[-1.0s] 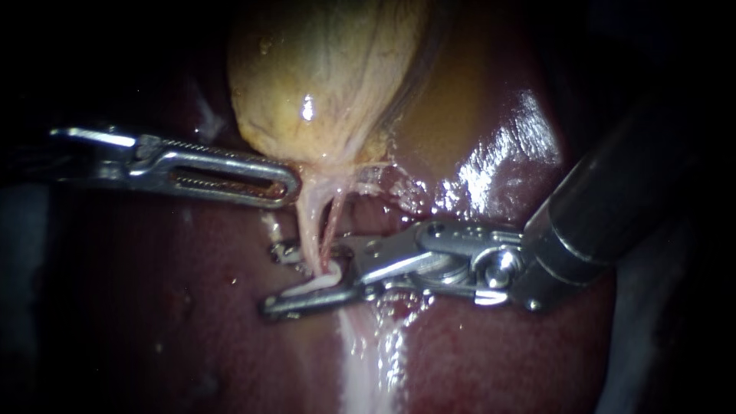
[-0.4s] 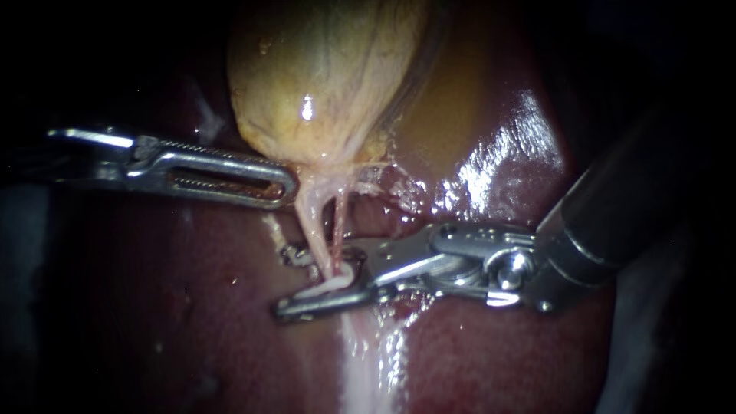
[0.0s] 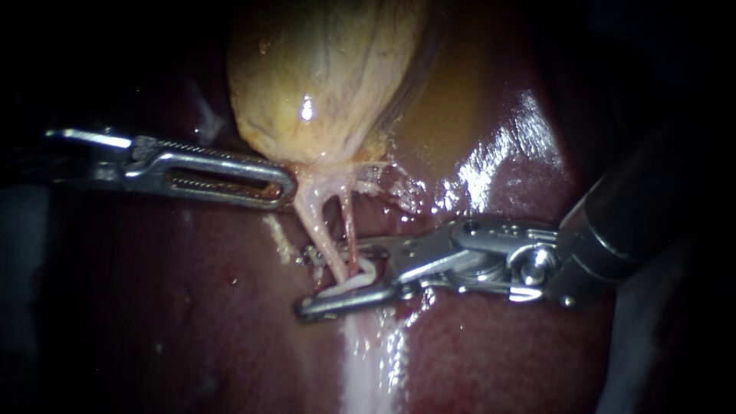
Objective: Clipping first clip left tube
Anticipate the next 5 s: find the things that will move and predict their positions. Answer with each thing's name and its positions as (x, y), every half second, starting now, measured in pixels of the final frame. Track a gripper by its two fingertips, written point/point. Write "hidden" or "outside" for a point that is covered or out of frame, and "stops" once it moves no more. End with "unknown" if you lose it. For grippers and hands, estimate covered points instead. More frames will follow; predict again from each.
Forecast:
white surgical clip: (343, 271) (378, 259) (401, 247) (397, 253) (392, 259) (382, 263) (367, 272) (349, 286) (329, 299) (321, 305) (315, 311)
thick pale pink tube: (327, 245) (325, 247) (325, 250) (324, 250) (323, 250) (322, 250) (322, 250) (314, 252) stops
right gripper: (300, 254)/(296, 310) (337, 239)/(329, 297) (365, 227)/(353, 283) (358, 231)/(349, 290) (352, 236)/(345, 298) (341, 241)/(333, 301) (327, 251)/(320, 310) (308, 264)/(303, 325) (289, 279)/(285, 338) (280, 287)/(276, 345) (275, 294)/(270, 350)

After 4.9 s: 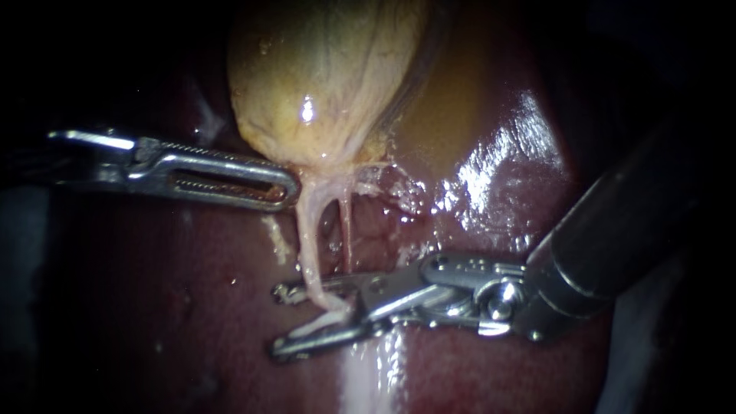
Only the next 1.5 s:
right gripper: (275, 293)/(270, 350) (273, 297)/(268, 348) (268, 309)/(265, 339) (268, 317)/(267, 329)

